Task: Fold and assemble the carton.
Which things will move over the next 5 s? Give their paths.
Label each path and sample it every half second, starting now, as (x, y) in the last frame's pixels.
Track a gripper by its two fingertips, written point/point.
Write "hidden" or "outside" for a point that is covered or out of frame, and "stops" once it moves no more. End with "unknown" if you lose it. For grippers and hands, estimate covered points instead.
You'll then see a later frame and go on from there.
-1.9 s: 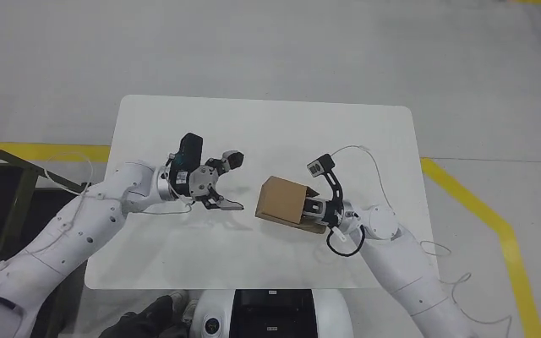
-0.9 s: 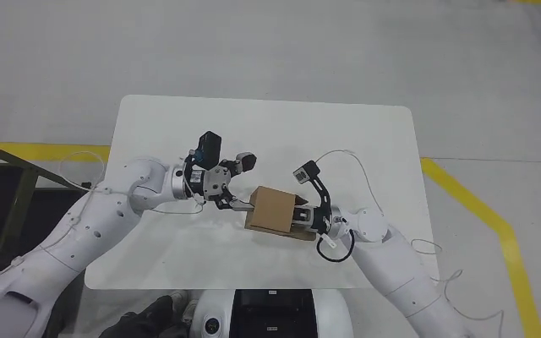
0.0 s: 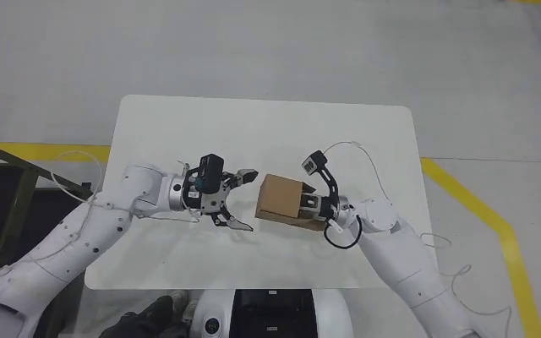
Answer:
brown cardboard carton: (283, 201) (275, 205) (272, 205) (271, 205) (272, 204) (270, 202) (267, 199) (264, 195) (254, 176) (254, 173) (257, 179)
robot's left gripper: (257, 172)/(250, 234) (263, 174)/(255, 233) (264, 176)/(258, 231) (267, 181)/(259, 235) (268, 185)/(262, 228) (265, 184)/(260, 225) (260, 182)/(257, 218) (256, 178)/(253, 214) (242, 161)/(243, 197) (243, 157)/(244, 194) (246, 165)/(245, 203)
robot's right gripper: (264, 198)/(264, 198) (256, 203)/(256, 203) (254, 204)/(254, 204) (253, 204)/(253, 204) (252, 202)/(252, 202) (253, 198)/(253, 198) (260, 193)/(259, 194) (274, 184)/(273, 186) (289, 186)/(287, 188) (276, 192)/(275, 193) (277, 187)/(276, 188)

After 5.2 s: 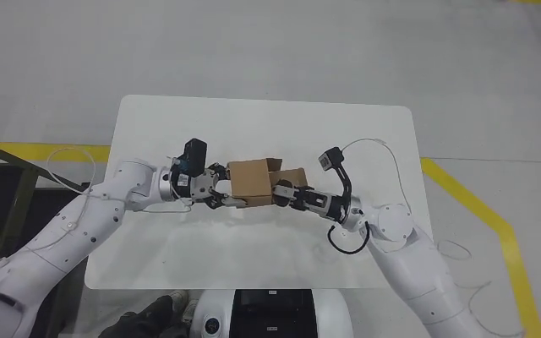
robot's left gripper: (247, 167)/(246, 206) (251, 172)/(248, 213) (248, 170)/(245, 210) (248, 174)/(245, 211) (248, 171)/(246, 208) (249, 171)/(247, 208) (244, 165)/(243, 202) (239, 158)/(239, 195) (244, 166)/(243, 202) stops
robot's right gripper: (273, 189)/(273, 190) (267, 192)/(266, 192) (296, 175)/(296, 176) (302, 159)/(302, 160) (279, 182)/(279, 183) (267, 186)/(267, 187) (303, 167)/(303, 168) (305, 181)/(305, 183) (288, 181)/(287, 183) stops

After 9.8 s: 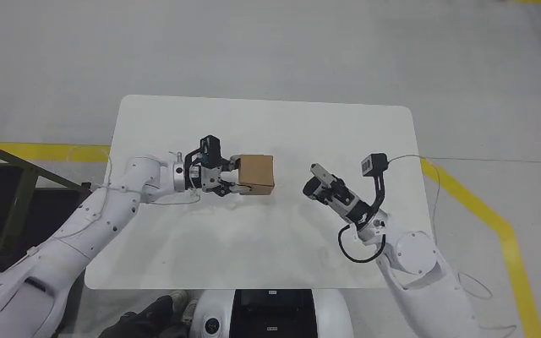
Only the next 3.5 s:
robot's left gripper: (246, 160)/(250, 191) (248, 155)/(254, 186) (241, 150)/(250, 193) (226, 137)/(237, 183) (187, 123)/(204, 165) (154, 121)/(176, 155) (149, 121)/(171, 155) (149, 121)/(171, 155)
robot's right gripper: (314, 167)/(306, 181) (314, 172)/(301, 186) (312, 174)/(299, 188) (318, 162)/(311, 175) (321, 150)/(334, 153) (343, 146)/(374, 141) (359, 143)/(400, 135) (359, 143)/(400, 135)

